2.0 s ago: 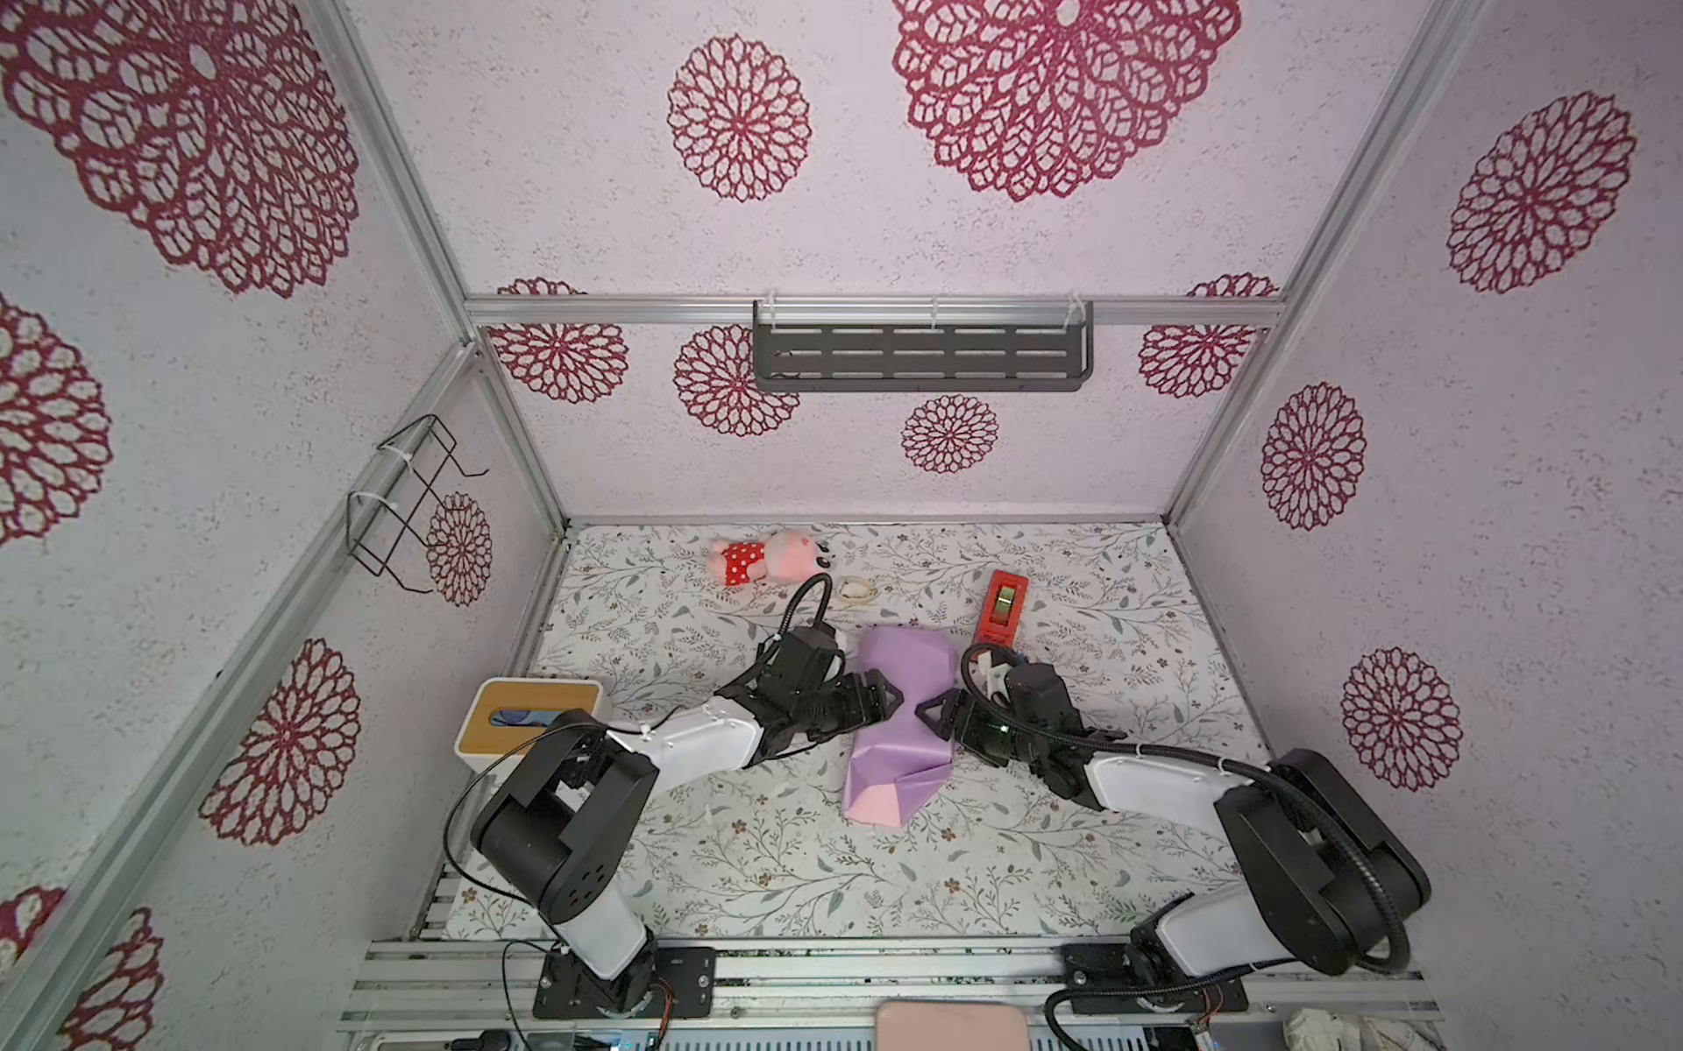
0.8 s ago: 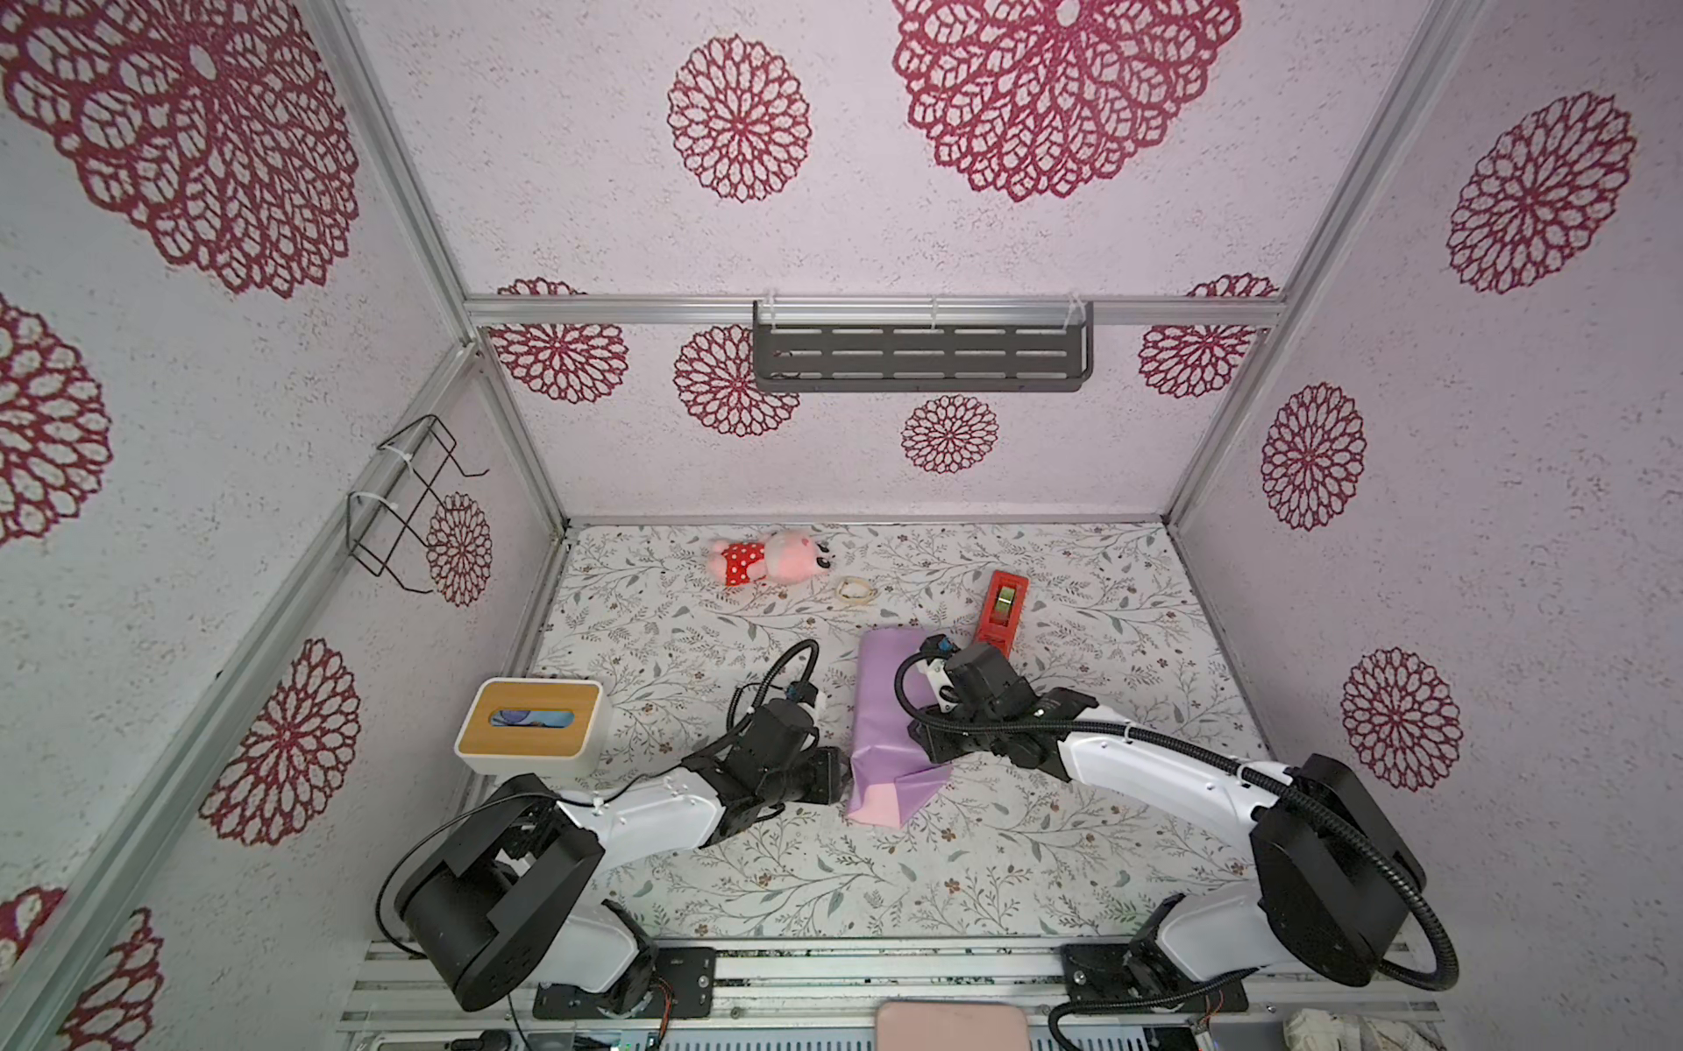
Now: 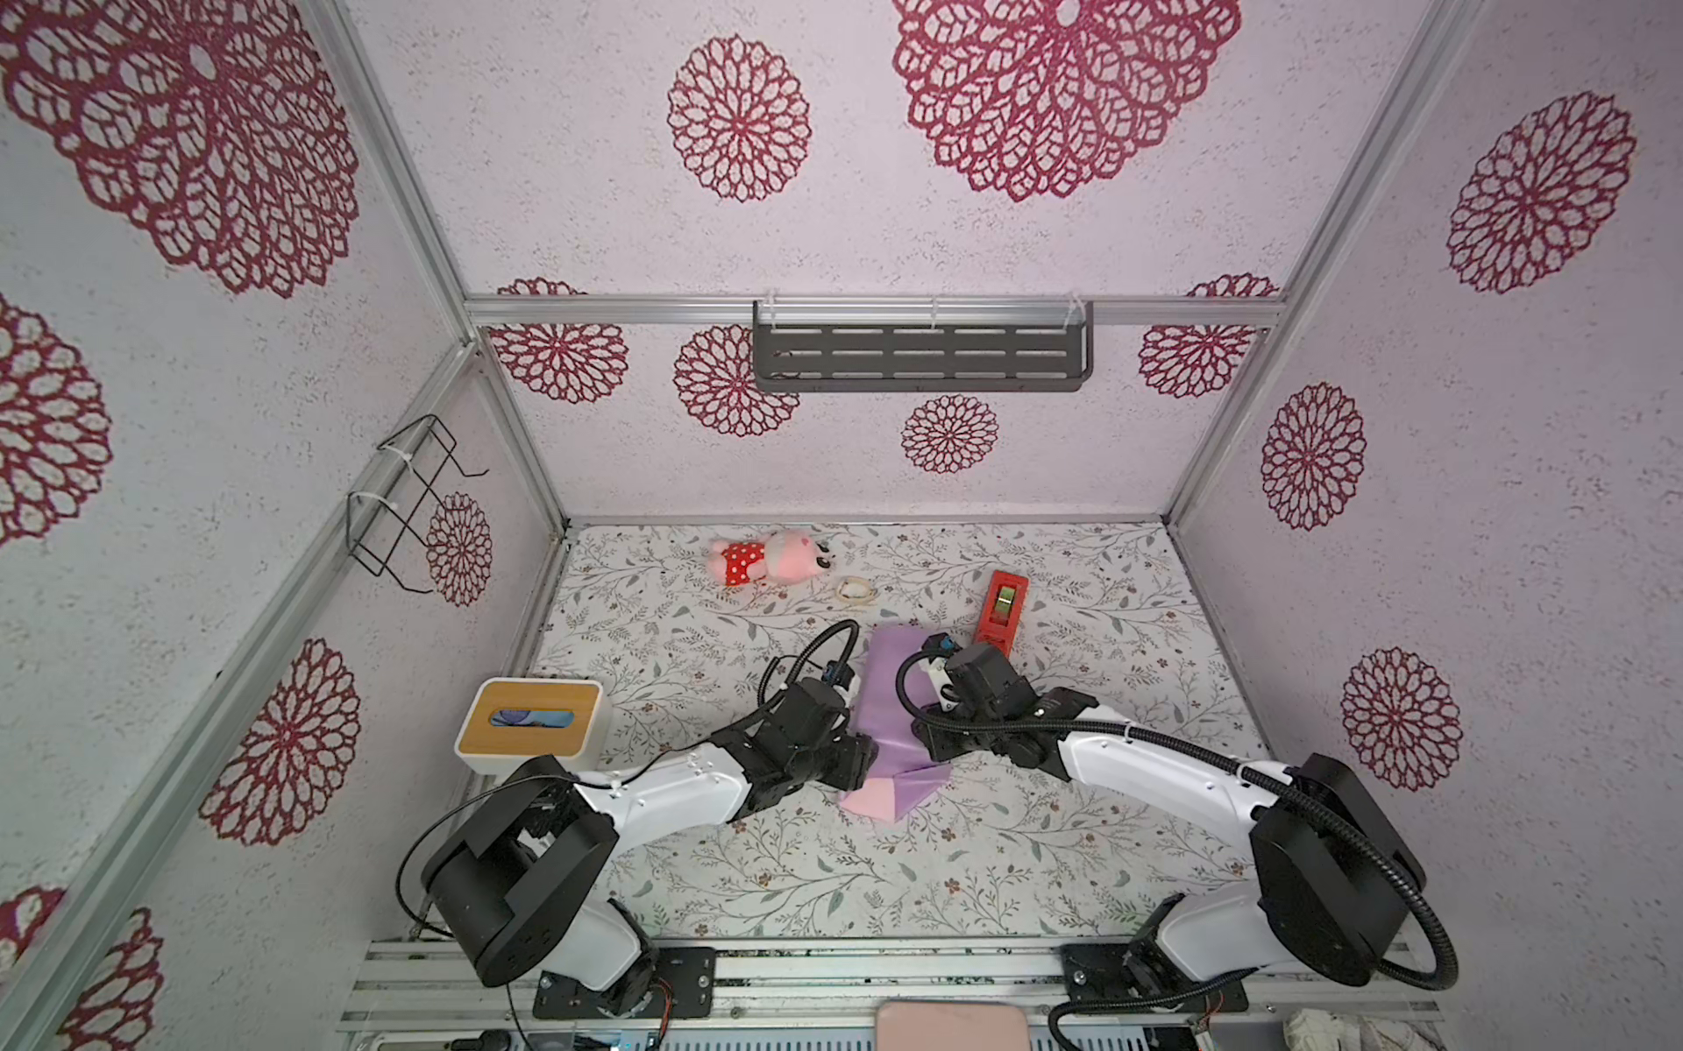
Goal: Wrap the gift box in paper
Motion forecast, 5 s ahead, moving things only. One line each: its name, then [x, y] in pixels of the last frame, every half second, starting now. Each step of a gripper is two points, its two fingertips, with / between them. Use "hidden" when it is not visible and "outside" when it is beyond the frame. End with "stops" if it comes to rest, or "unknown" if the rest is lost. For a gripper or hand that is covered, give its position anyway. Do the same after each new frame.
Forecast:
robot's left gripper: [840, 741]/[876, 753] [845, 748]/[865, 755] [854, 750]/[862, 752] [846, 751]/[873, 757] [849, 756]/[864, 759] [855, 754]/[871, 757] [835, 743]/[869, 750] [830, 742]/[836, 742] [849, 753]/[853, 753] [852, 748]/[857, 749] [829, 741]/[839, 742]

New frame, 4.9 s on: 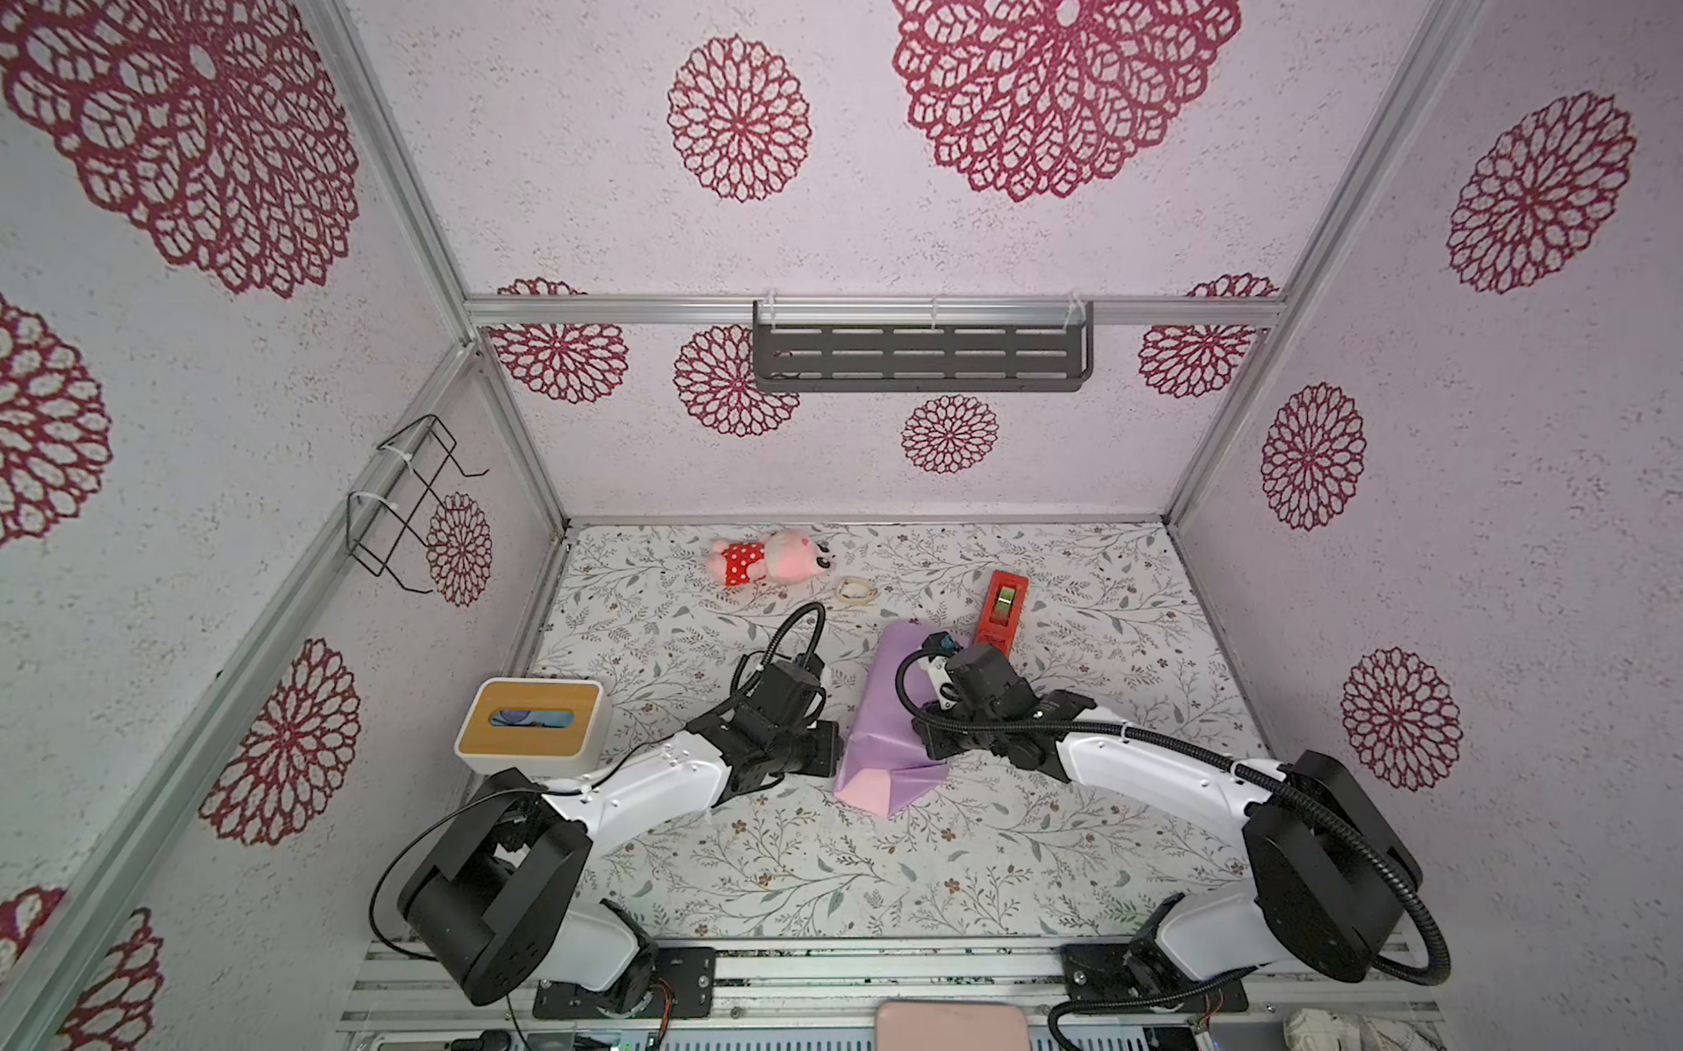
robot's left gripper: [833, 745]/[842, 746] [845, 736]/[854, 737] [849, 745]/[856, 746] [850, 754]/[856, 754] [856, 754]/[861, 754] [866, 755]/[871, 755] [863, 755]/[871, 756] [832, 755]/[839, 755] [856, 757]/[860, 757] stops

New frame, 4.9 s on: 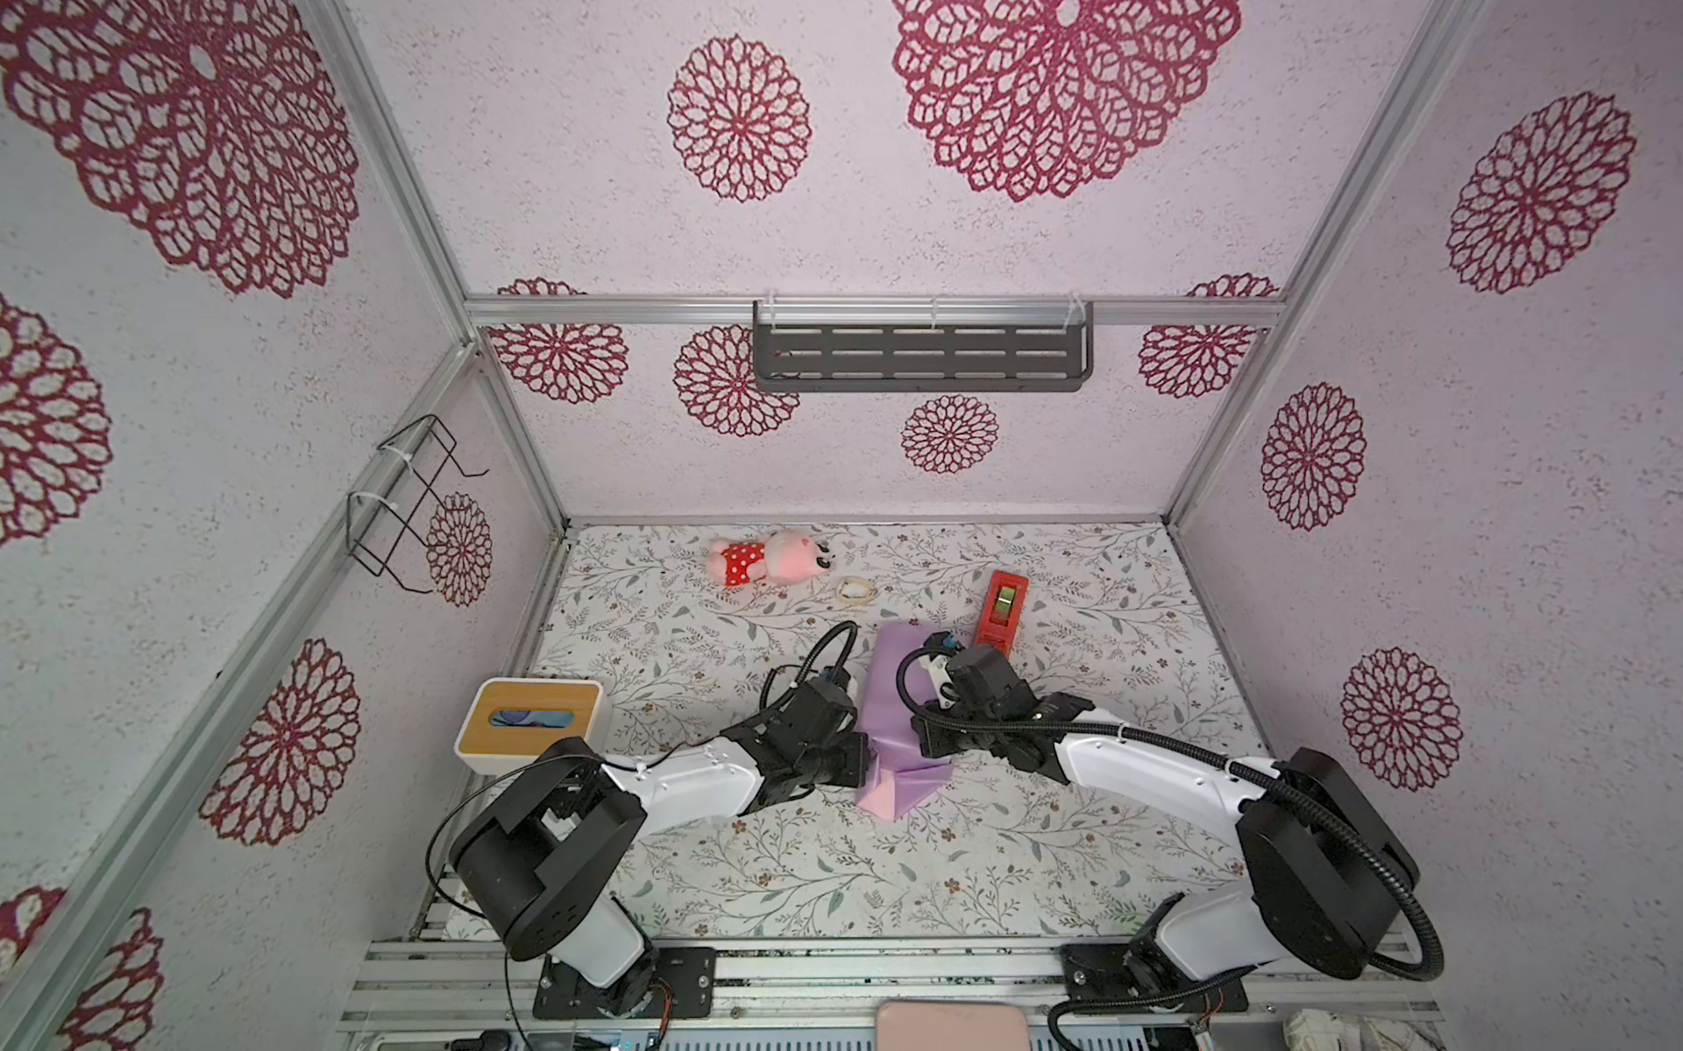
robot's left gripper: [864, 756]/[870, 756] [870, 759]/[878, 760] [871, 763]/[881, 764] [870, 765]/[881, 767] [873, 775]/[884, 777] [888, 795]/[891, 796] [877, 784]/[881, 785] [875, 788]/[878, 789] [892, 812]/[894, 812] [880, 786]/[890, 789] [803, 752]/[845, 758]

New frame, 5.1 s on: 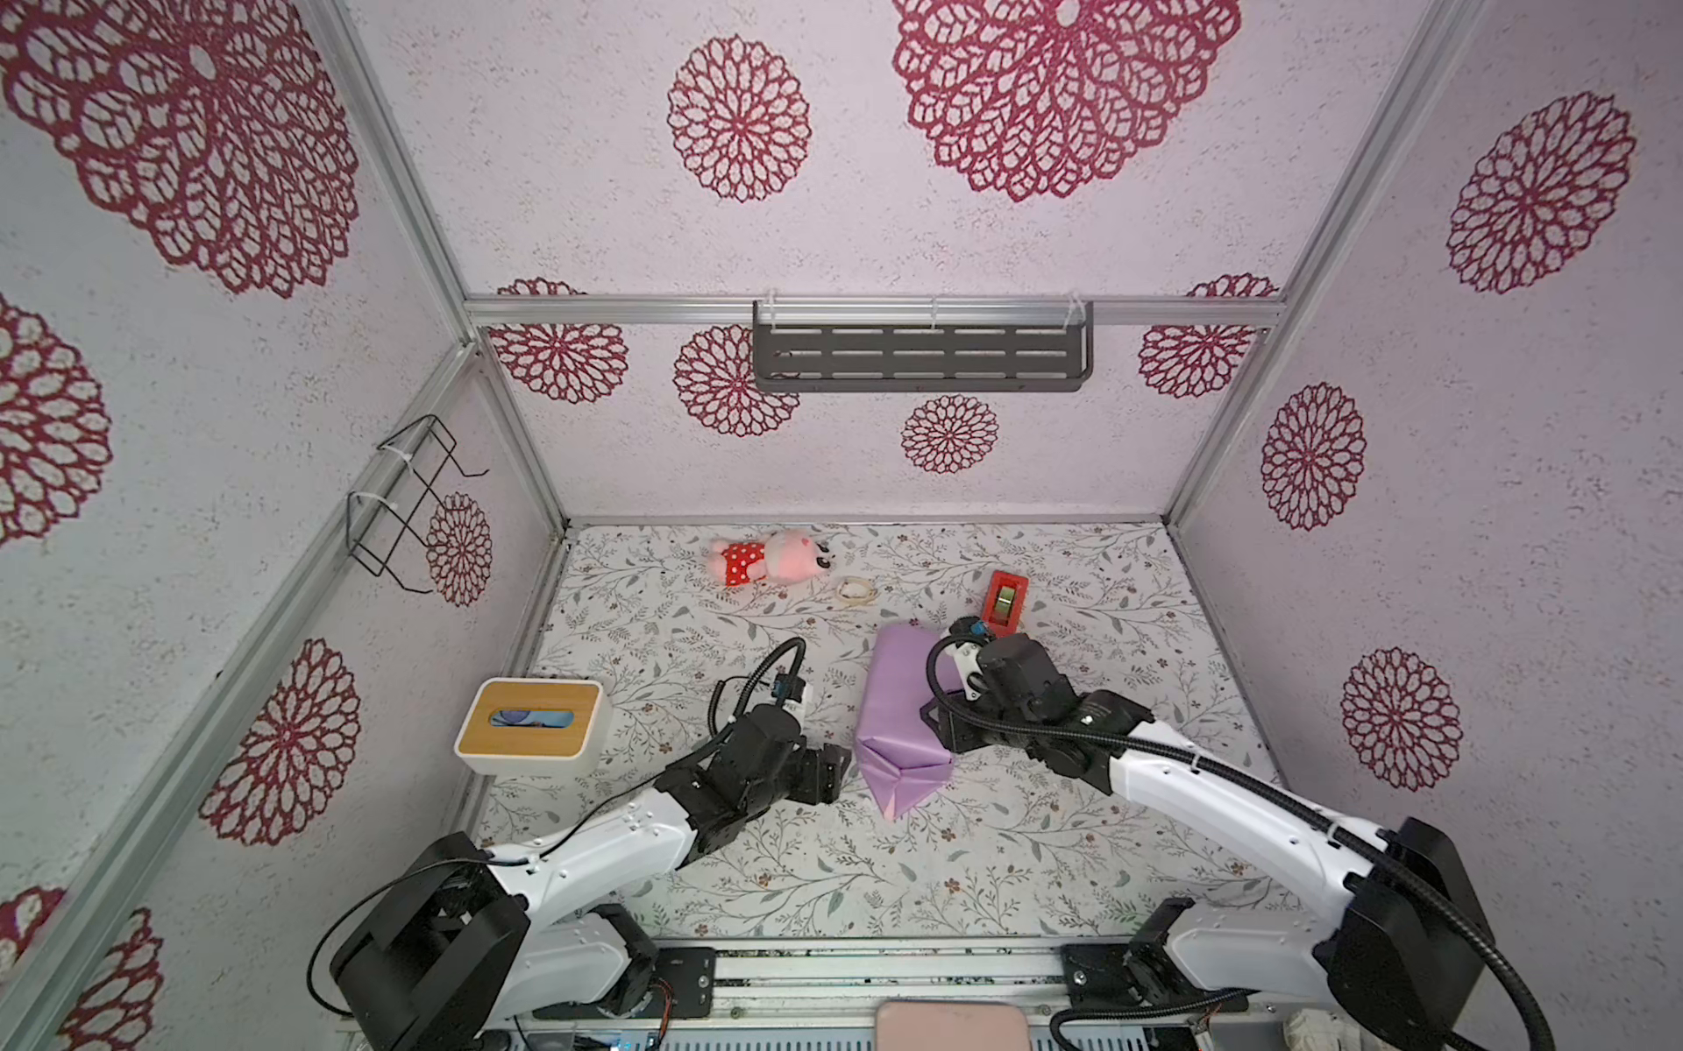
robot's left gripper: [800, 746]/[848, 755] [850, 709]/[891, 702] [839, 739]/[877, 729] [833, 741]/[874, 769] [862, 786]/[875, 843] [870, 787]/[871, 842] [867, 785]/[867, 839] [879, 789]/[878, 828] [892, 787]/[889, 823] [901, 788]/[898, 815] [900, 804]/[899, 811]
robot's right gripper: [924, 712]/[947, 707] [935, 693]/[975, 706] [905, 672]/[936, 683] [951, 733]/[991, 733] [921, 810]/[939, 817] [910, 804]/[926, 814] [906, 798]/[917, 806] [909, 793]/[916, 798] [932, 794]/[939, 799] [959, 791]/[965, 796] [966, 799]/[971, 803]

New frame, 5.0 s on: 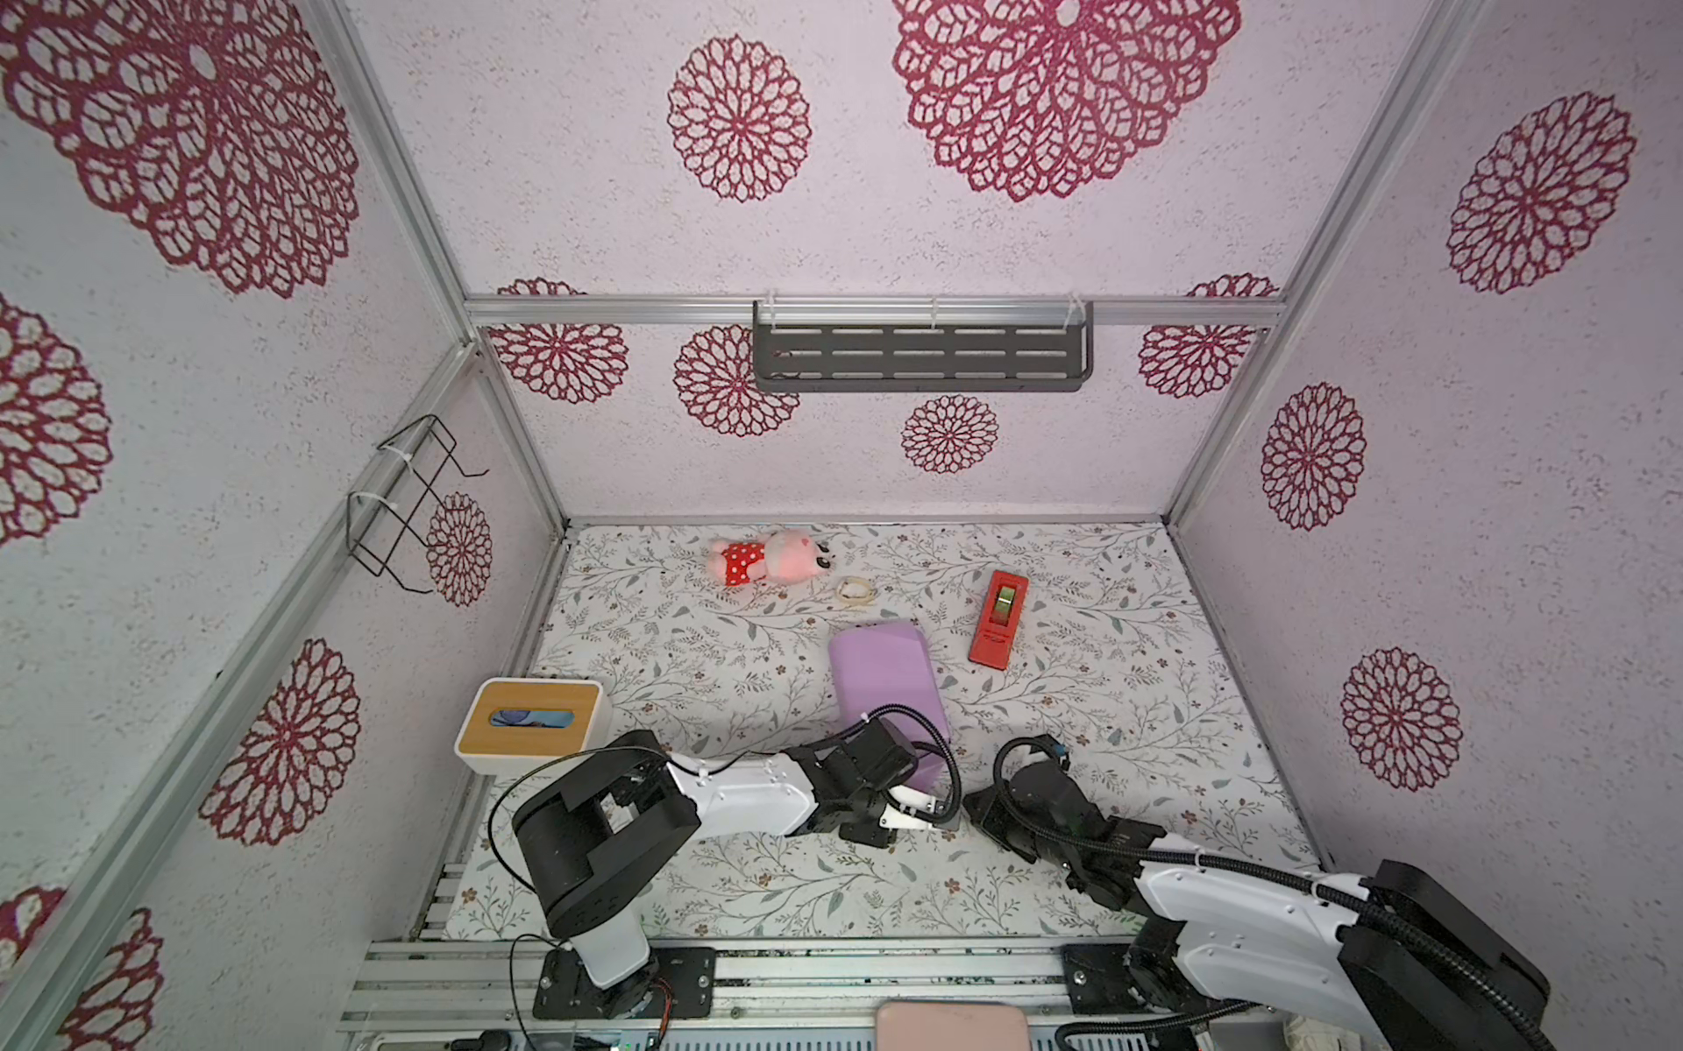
robot's left gripper: [900, 804]/[899, 811] [898, 796]/[898, 799] [898, 794]/[898, 796] [889, 789]/[889, 813] [888, 771]/[889, 802] [891, 768]/[893, 789] stops
robot's right gripper: [966, 799]/[971, 803] [945, 805]/[951, 809] [926, 802]/[931, 806] [915, 787]/[918, 789] [913, 782]/[915, 783] [913, 782]/[915, 784] [915, 783]/[917, 785] [925, 775]/[930, 780] [952, 707]/[987, 723] [924, 716]/[960, 723] [926, 720]/[957, 725]

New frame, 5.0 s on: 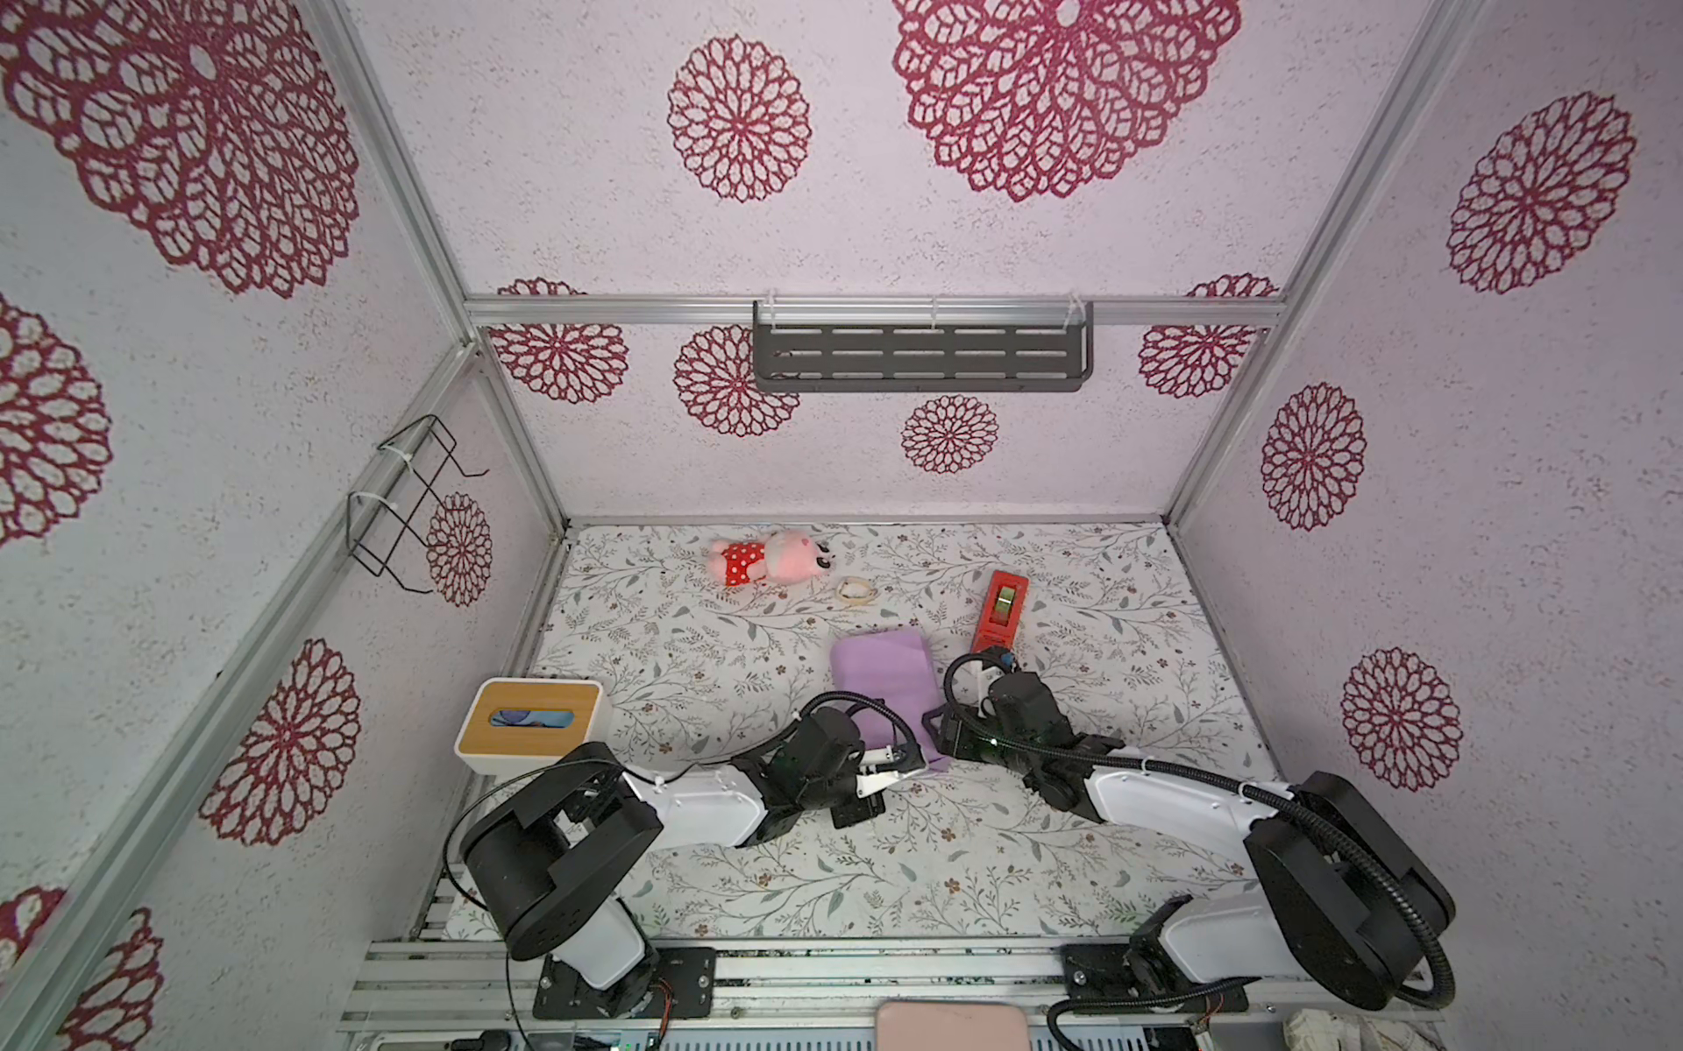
robot's left gripper: [892, 775]/[893, 778] [892, 770]/[892, 772] [894, 768]/[895, 770] [896, 768]/[897, 770] [897, 766]/[898, 768] [896, 764]/[899, 773] [895, 754]/[903, 781] [860, 730]/[881, 798] [859, 714]/[872, 782] [864, 702]/[877, 768] [864, 697]/[877, 756]
robot's right gripper: [926, 720]/[957, 725] [924, 721]/[953, 726] [921, 734]/[958, 732] [933, 784]/[979, 766] [916, 787]/[956, 758] [909, 776]/[943, 748] stops

